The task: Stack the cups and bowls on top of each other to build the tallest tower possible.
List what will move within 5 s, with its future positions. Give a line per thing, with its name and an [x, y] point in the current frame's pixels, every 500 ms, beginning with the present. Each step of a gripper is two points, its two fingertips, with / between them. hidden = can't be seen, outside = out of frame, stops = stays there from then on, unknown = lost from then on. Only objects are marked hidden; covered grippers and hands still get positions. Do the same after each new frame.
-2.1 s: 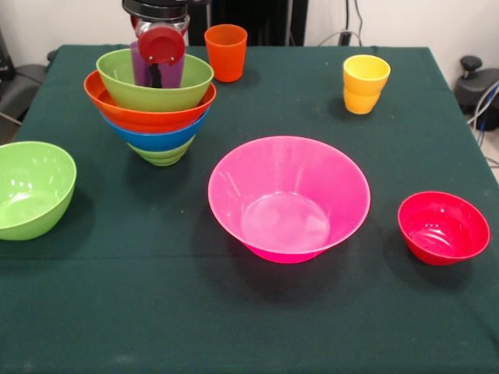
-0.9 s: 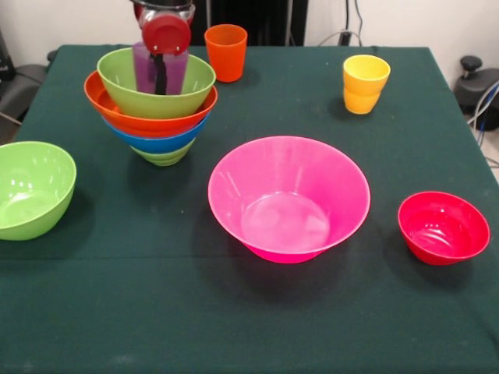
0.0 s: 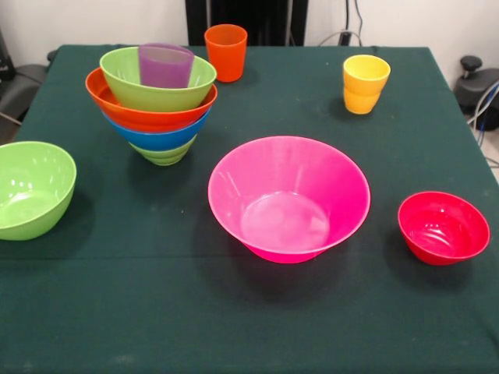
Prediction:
robot gripper: outside outside outside [271, 17]/[292, 32] [277, 41]/[299, 57] [277, 58]/[298, 75] [272, 55]/[292, 71] [276, 45]/[295, 60] [276, 31]/[295, 45] [257, 17]/[273, 30] [244, 13]/[258, 26]

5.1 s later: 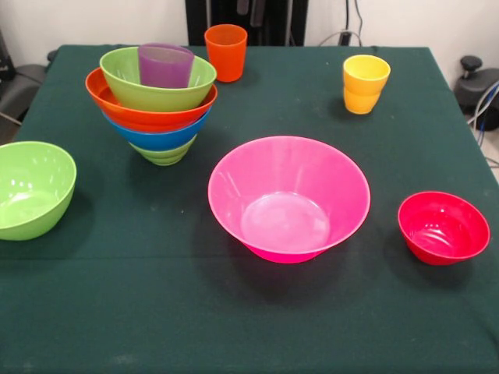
robot gripper: [242, 13]/[256, 26] [243, 17]/[256, 30] [233, 27]/[248, 42] [226, 46]/[244, 61] [220, 68]/[242, 83] [228, 65]/[252, 80] [233, 48]/[258, 63] [235, 46]/[259, 60] [235, 59]/[255, 75] [228, 52]/[244, 69] [226, 25]/[239, 40]

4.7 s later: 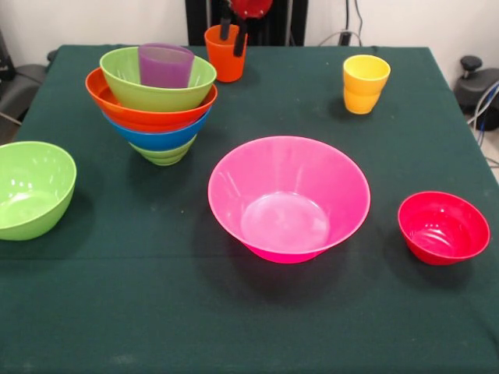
robot gripper: [224, 39]/[237, 55] [228, 16]/[240, 30] [228, 23]/[239, 39] [227, 32]/[237, 49] [227, 39]/[237, 56] [231, 44]/[241, 61] [233, 47]/[243, 65] [231, 51]/[240, 69] stops

